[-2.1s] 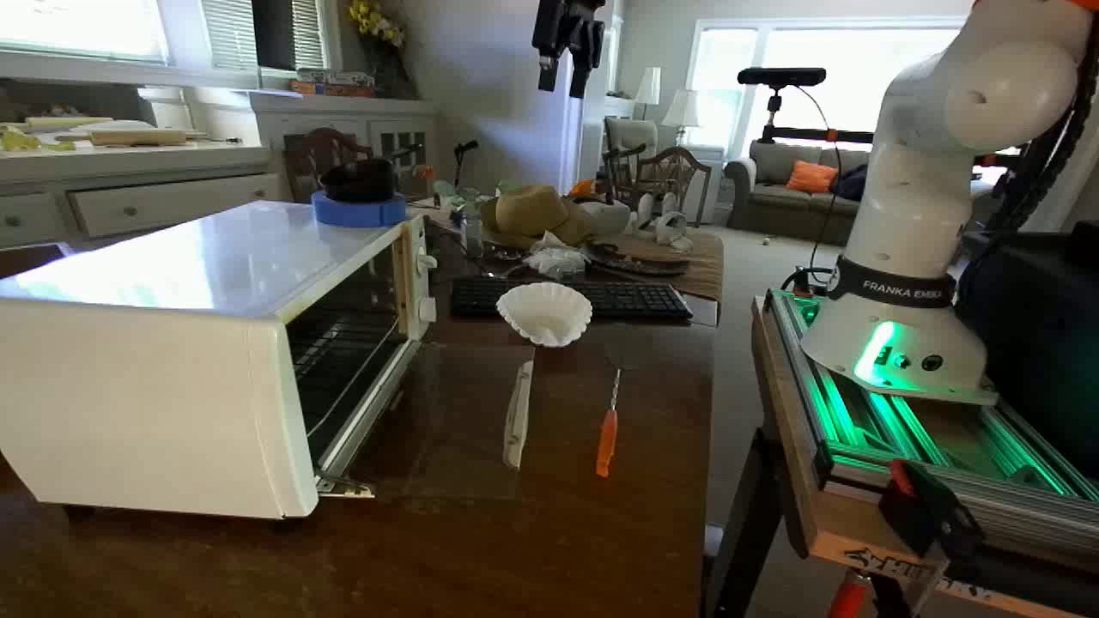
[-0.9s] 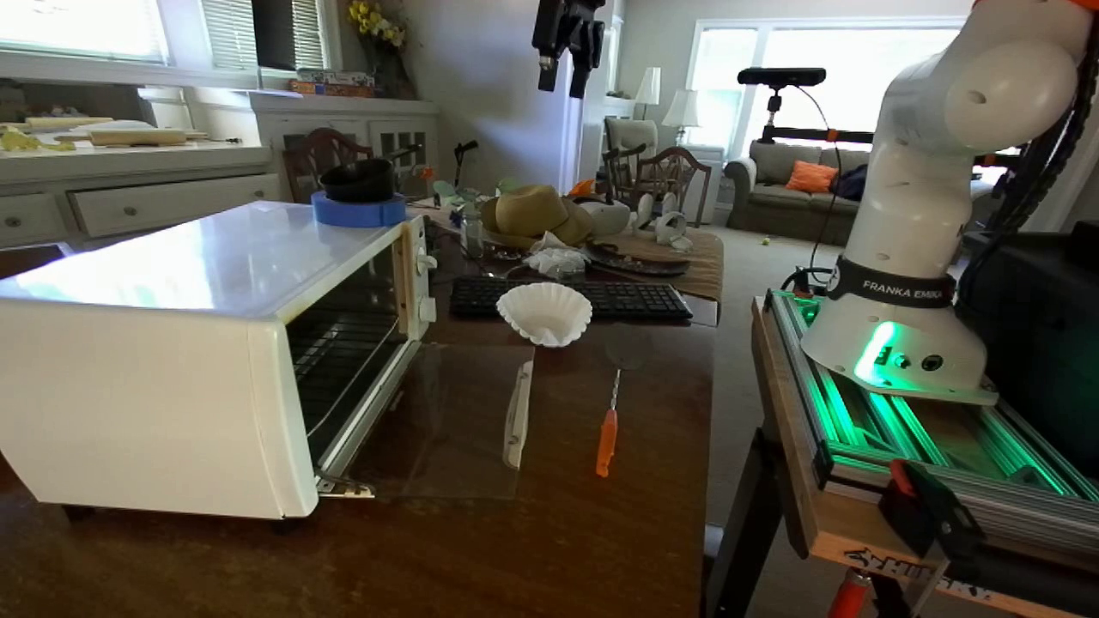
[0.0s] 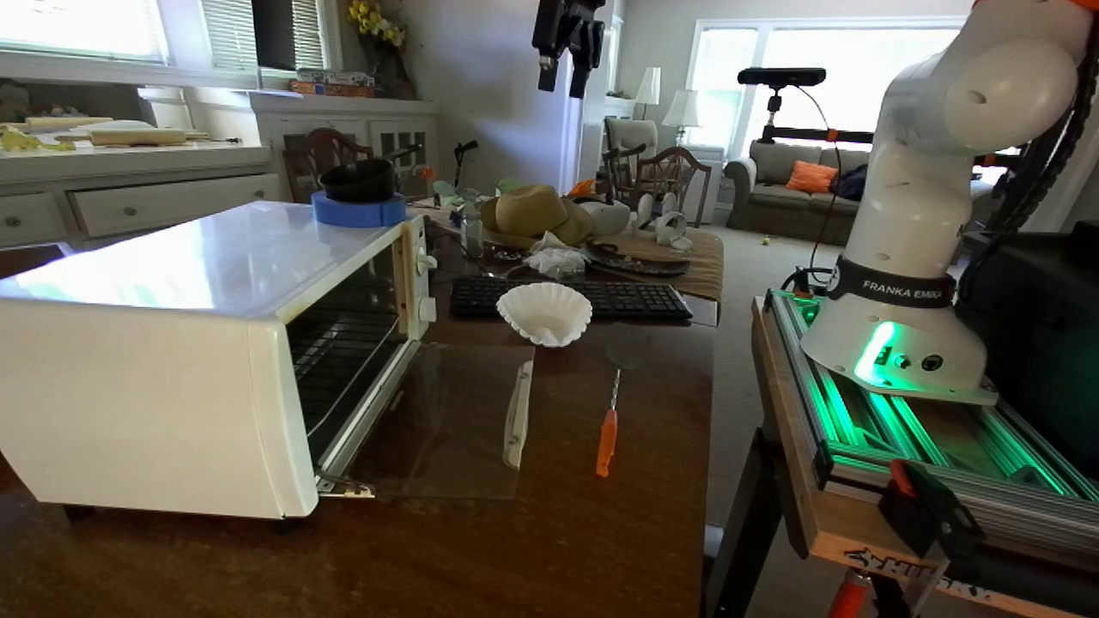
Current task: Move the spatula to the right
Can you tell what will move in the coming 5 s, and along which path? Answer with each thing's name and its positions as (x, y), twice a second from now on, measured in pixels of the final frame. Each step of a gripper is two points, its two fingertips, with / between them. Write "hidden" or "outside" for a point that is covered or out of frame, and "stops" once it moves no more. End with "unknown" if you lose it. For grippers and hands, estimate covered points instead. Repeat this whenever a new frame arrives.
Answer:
gripper: (575, 97)/(548, 92) (579, 104)/(547, 97) (585, 133)/(530, 126) (593, 211)/(524, 197) (596, 246)/(526, 226) (596, 270)/(523, 250) (624, 357)/(545, 342) (647, 401)/(571, 391) (668, 423)/(592, 413) (674, 440)/(603, 433) (662, 436)/(591, 429)

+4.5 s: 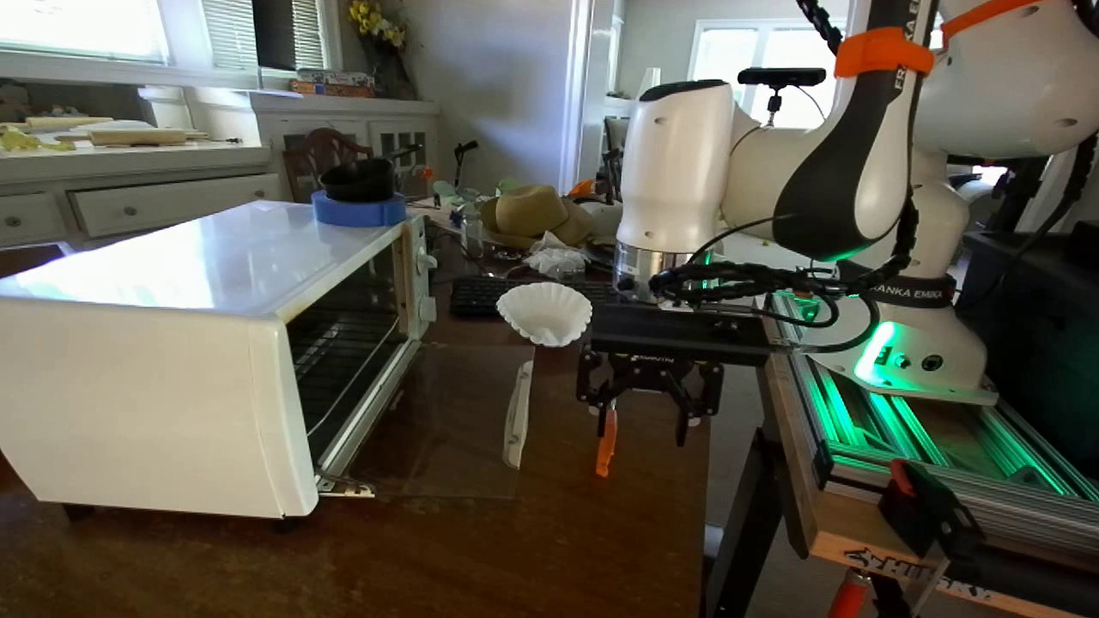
orange-handled spatula: (613, 405) (614, 405) (614, 405) (616, 406) (625, 413) (646, 424) (661, 409) (647, 368) (618, 319) (648, 271) (677, 224)
gripper: (676, 439)/(603, 432) (662, 436)/(591, 429) (655, 437)/(590, 432) (637, 443)/(607, 441) (633, 448)/(617, 447) (666, 475)/(647, 476) (704, 448)/(684, 451) (674, 399)/(654, 402) (669, 338)/(651, 340) (731, 216)/(724, 216) (731, 180)/(729, 181)

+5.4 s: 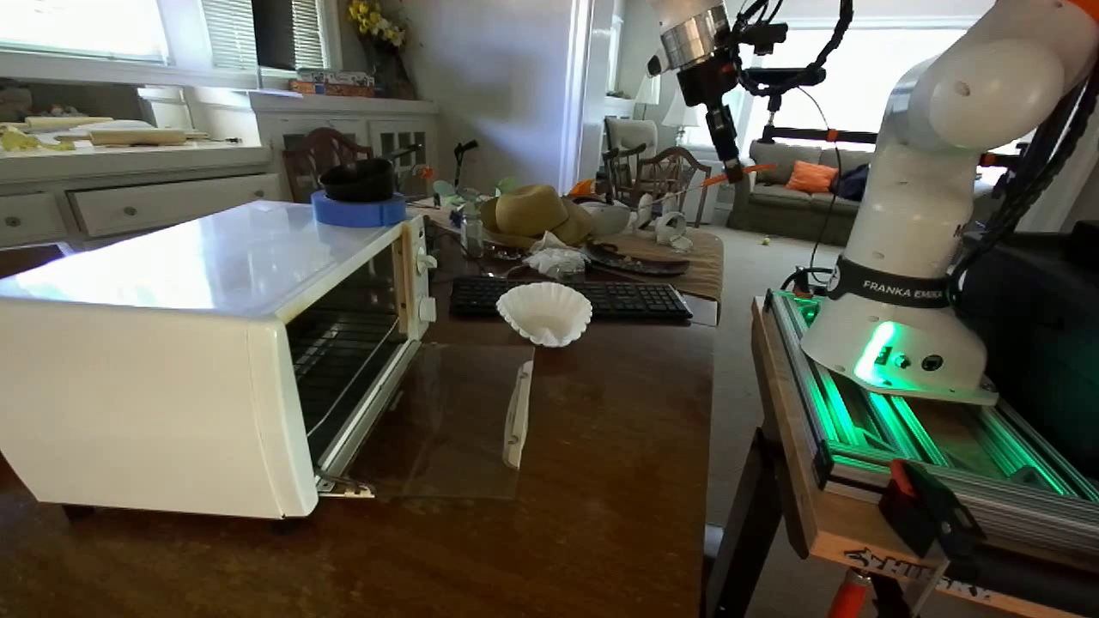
orange-handled spatula: (701, 185) (704, 198) (682, 203) (653, 233) (632, 271) (621, 263) (587, 268) (586, 278) (591, 306) (597, 312) (603, 318)
gripper: (735, 176)/(736, 180) (740, 186)/(740, 190) (717, 194)/(716, 199) (695, 228)/(693, 233) (681, 266)/(677, 271) (669, 264)/(665, 270) (628, 277)/(622, 282) (630, 291)/(624, 297) (632, 317)/(626, 323) (634, 328)/(628, 335) (641, 331)/(629, 342)

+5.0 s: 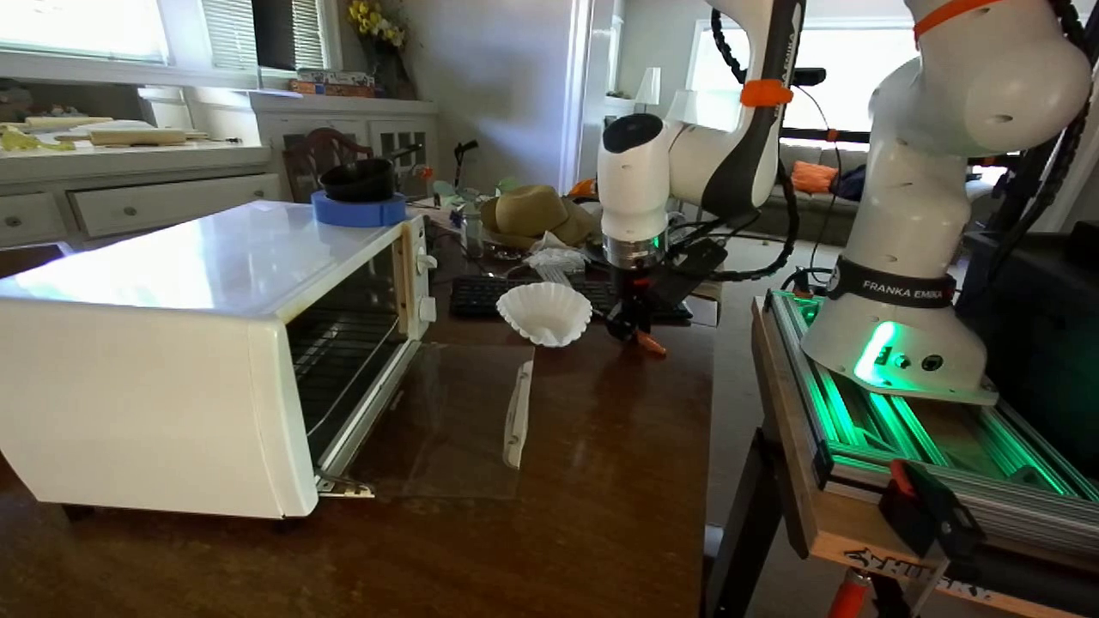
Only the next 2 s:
gripper: (641, 331)/(629, 342) (637, 313)/(609, 339) (618, 314)/(594, 336) (618, 301)/(597, 318) (606, 233)/(585, 245)

